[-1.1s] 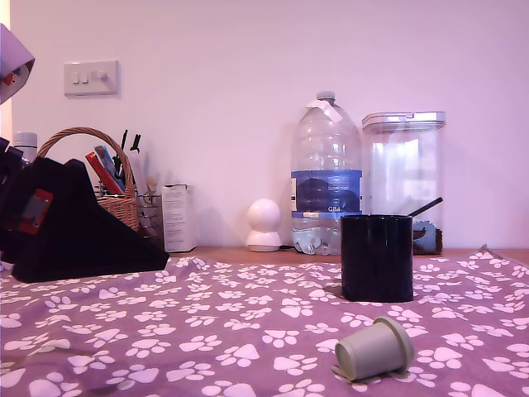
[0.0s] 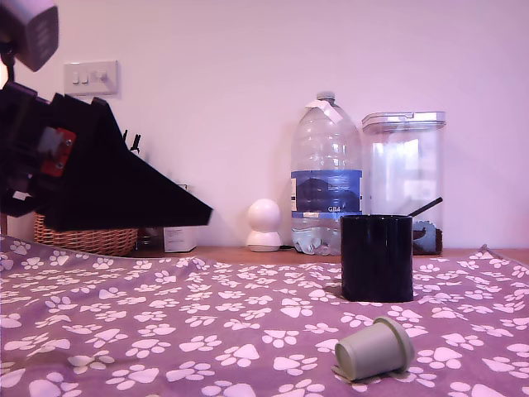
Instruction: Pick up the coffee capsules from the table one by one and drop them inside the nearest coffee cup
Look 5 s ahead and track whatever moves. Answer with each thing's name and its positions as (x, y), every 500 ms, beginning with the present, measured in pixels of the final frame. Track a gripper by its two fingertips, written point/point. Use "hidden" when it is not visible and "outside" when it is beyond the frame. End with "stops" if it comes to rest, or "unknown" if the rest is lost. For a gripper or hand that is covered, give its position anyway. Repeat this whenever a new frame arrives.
gray-green coffee capsule: (374, 349) (374, 349) (374, 349) (374, 349) (375, 349) (375, 349) (376, 350) (359, 293) (342, 237) (321, 188) (292, 151)
black robot gripper: (210, 217)/(207, 215) (259, 239)/(254, 237) (310, 262)/(304, 259) (368, 289)/(353, 283) (390, 335)/(364, 321) (391, 353)/(368, 338) (392, 371)/(372, 355) (375, 310)/(354, 299) (359, 250)/(336, 244) (338, 198)/(315, 197) (311, 158)/(288, 162)

